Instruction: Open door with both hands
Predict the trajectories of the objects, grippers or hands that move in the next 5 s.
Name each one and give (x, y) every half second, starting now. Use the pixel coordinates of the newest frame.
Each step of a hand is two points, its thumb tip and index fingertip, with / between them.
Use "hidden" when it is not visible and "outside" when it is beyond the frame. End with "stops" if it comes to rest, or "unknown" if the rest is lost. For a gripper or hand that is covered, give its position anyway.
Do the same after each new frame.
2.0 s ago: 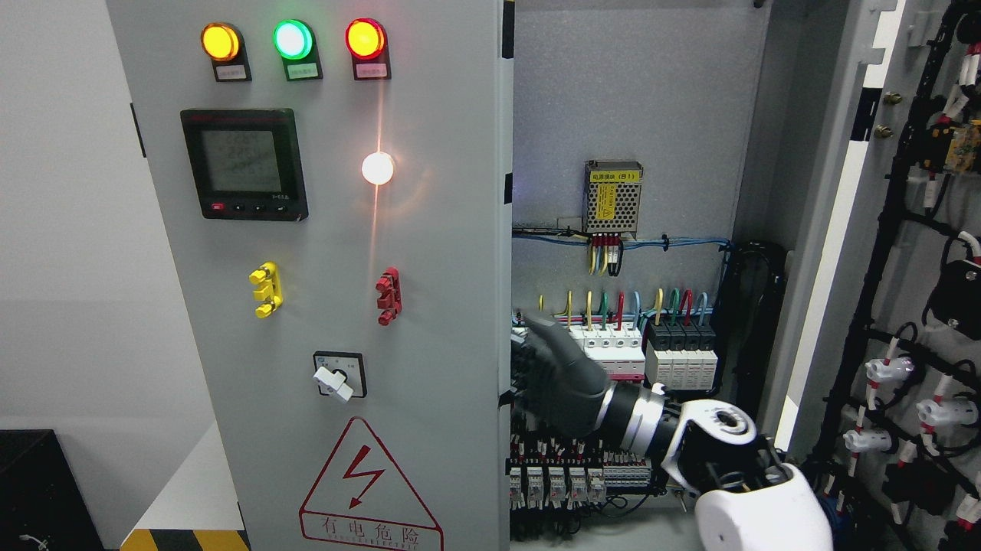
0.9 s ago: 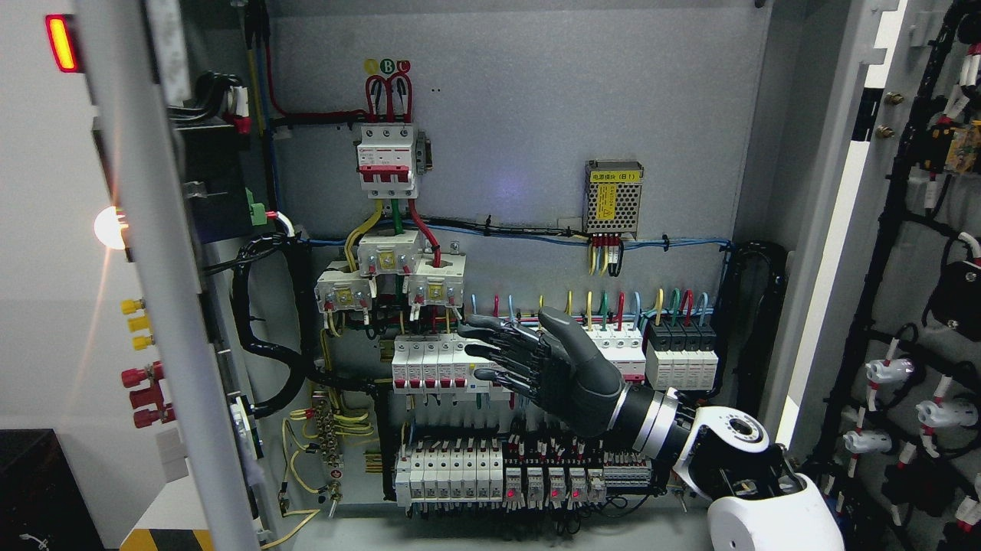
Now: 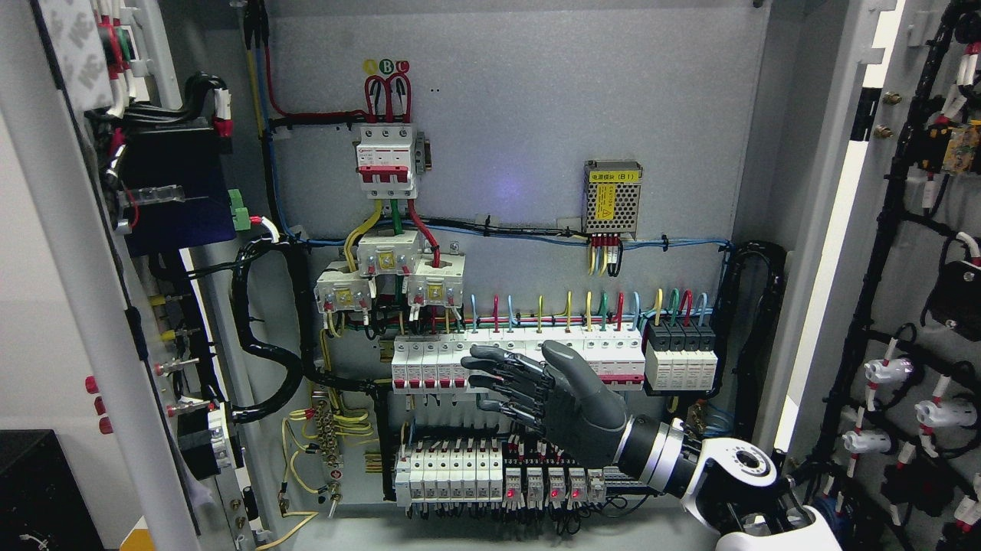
grey cabinet door with indicator lamps and meter: (141, 275) (141, 275) (141, 275) (141, 275) (141, 275) (141, 275) (141, 275) (128, 279) (111, 285) stops
right robot hand: (544, 346)/(469, 350) (535, 409)/(457, 413) (529, 459)/(448, 461) outside outside outside outside outside outside outside (409, 526)/(324, 526)

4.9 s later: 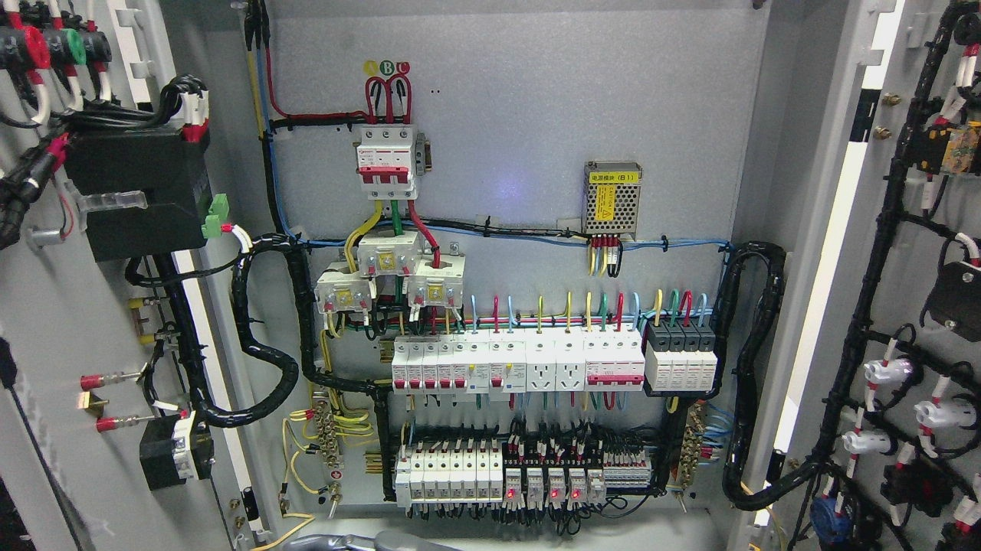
right robot hand: (380, 539)/(291, 543) (539, 467)/(472, 446) (657, 497)/(576, 439) (744, 518)/(655, 450) (829, 532)/(740, 461) (908, 543)/(826, 471) (958, 542)/(914, 474) outside outside outside outside

